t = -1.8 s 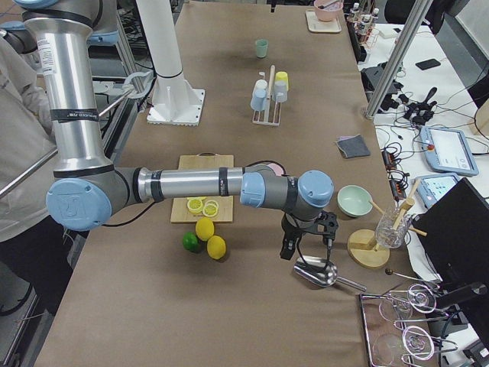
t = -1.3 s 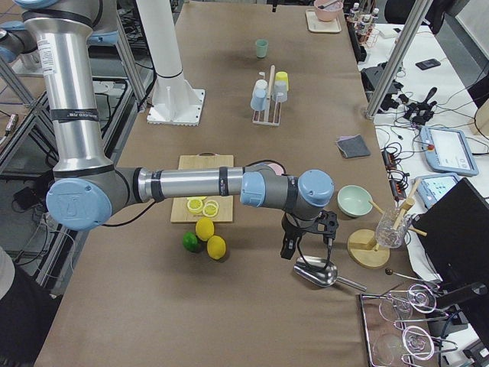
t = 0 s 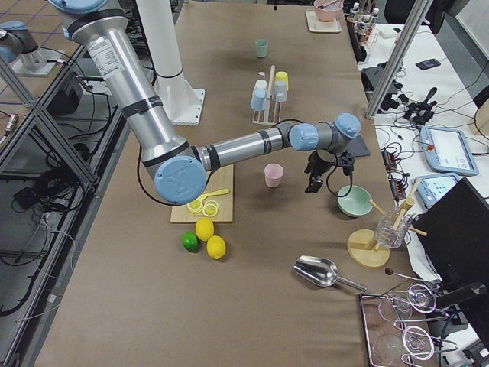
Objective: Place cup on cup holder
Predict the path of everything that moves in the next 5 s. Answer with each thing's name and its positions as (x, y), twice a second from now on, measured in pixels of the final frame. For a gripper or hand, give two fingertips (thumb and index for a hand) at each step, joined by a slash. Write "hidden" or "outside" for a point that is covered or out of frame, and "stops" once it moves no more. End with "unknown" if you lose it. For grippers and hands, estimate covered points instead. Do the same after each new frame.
pink cup: (274, 175) (274, 175) (274, 175) (274, 175) (274, 175) (274, 175) (274, 175) (274, 174) (278, 168) (284, 160) (292, 148)
green-handled reacher tool: hidden hidden hidden hidden hidden hidden hidden (452, 85) (440, 87) (425, 90) (416, 94)
human hand: outside outside outside outside outside outside outside (467, 109)/(461, 112) (453, 109)/(447, 111) (437, 110)/(431, 113) (458, 159)/(454, 164)
robot's left gripper: (275, 4)/(274, 11) (281, 0)/(279, 7) outside/(303, 3) outside/(315, 7) (297, 10)/(299, 20) (288, 20)/(290, 29) (281, 30)/(281, 39) (276, 36)/(276, 45) (272, 40)/(271, 49) (268, 43)/(267, 52) (266, 43)/(265, 53)
robot's right gripper: (306, 174)/(307, 193) (304, 171)/(306, 188) (298, 167)/(298, 183) (286, 169)/(288, 186) (281, 170)/(282, 187) (275, 172)/(276, 188) (272, 172)/(273, 188) (271, 174)/(271, 186) (277, 168)/(278, 180) (284, 157)/(285, 170) (291, 142)/(295, 156)

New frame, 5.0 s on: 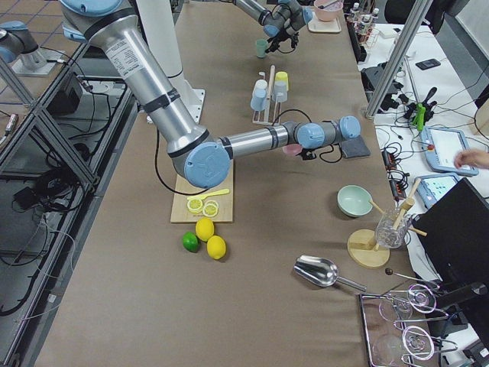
pink cup: (293, 147) (296, 135) (299, 124) (300, 121) (299, 121) (298, 119) (295, 109) (294, 100) (293, 92) (292, 84) (288, 82)
mint green cup: (261, 48) (261, 48) (261, 48) (261, 48) (260, 48) (260, 47) (259, 47) (267, 42) (283, 33) (299, 24) hidden
robot's left gripper: (266, 43)/(265, 53) (266, 43)/(264, 53) (265, 44)/(264, 53) (266, 44)/(264, 53) (263, 45)/(262, 54) (258, 46)/(257, 55) (256, 50)/(255, 56) (262, 46)/(262, 53) (282, 34)/(283, 38) (300, 30)/(302, 33) (316, 21)/(318, 24)
robot's right gripper: (292, 140)/(296, 154) (291, 122)/(297, 135) (295, 108)/(303, 117) (295, 116)/(306, 120) (294, 120)/(307, 118) (286, 119)/(299, 115) (285, 108)/(298, 103) (284, 99)/(296, 94) (286, 89)/(298, 85) (285, 83)/(296, 78) (280, 80)/(291, 75)

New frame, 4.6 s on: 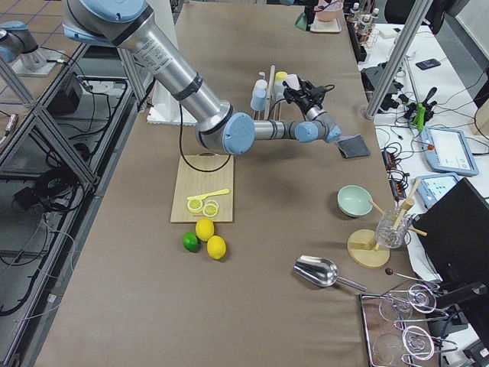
pink cup: (292, 83) (287, 81) (283, 80) (281, 88) (279, 99) stops
mint green cup: (303, 21) hidden hidden hidden (316, 11) (294, 32) (274, 52) (266, 60) (265, 62) (264, 63) (261, 69)
robot's left gripper: (304, 29)/(306, 32) (319, 19)/(321, 21) (330, 4)/(332, 4) outside (324, 10)/(323, 9) (302, 32)/(299, 32) (281, 51)/(277, 52) (272, 61)/(268, 63) (272, 63)/(268, 65) (273, 62)/(269, 64) (273, 59)/(269, 63)
robot's right gripper: (284, 82)/(295, 78) (279, 79)/(290, 75) (274, 78)/(285, 74) (272, 79)/(283, 74) (281, 83)/(296, 77) (284, 108)/(303, 104) (295, 124)/(307, 130) (314, 119)/(307, 135) (303, 134)/(289, 150) (282, 158)/(271, 175) (276, 180)/(272, 199)

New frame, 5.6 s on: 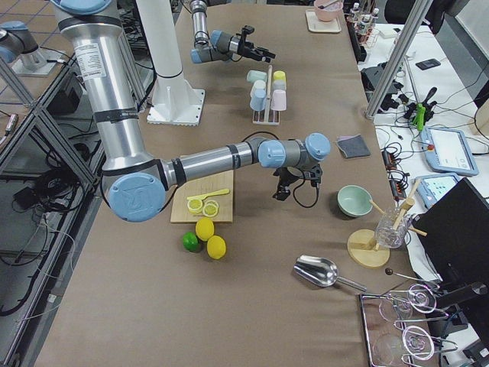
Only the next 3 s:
robot's left gripper: (275, 57)/(271, 61) (294, 38)/(290, 42) (317, 25)/(314, 33) (325, 14)/(325, 24) (317, 9)/(317, 18) (300, 4)/(299, 13) outside/(284, 7)
robot's right gripper: (275, 176)/(275, 197) (277, 183)/(278, 205) (282, 199)/(280, 223) (283, 210)/(280, 234) (283, 212)/(279, 237) (282, 215)/(277, 240) (280, 218)/(275, 242)

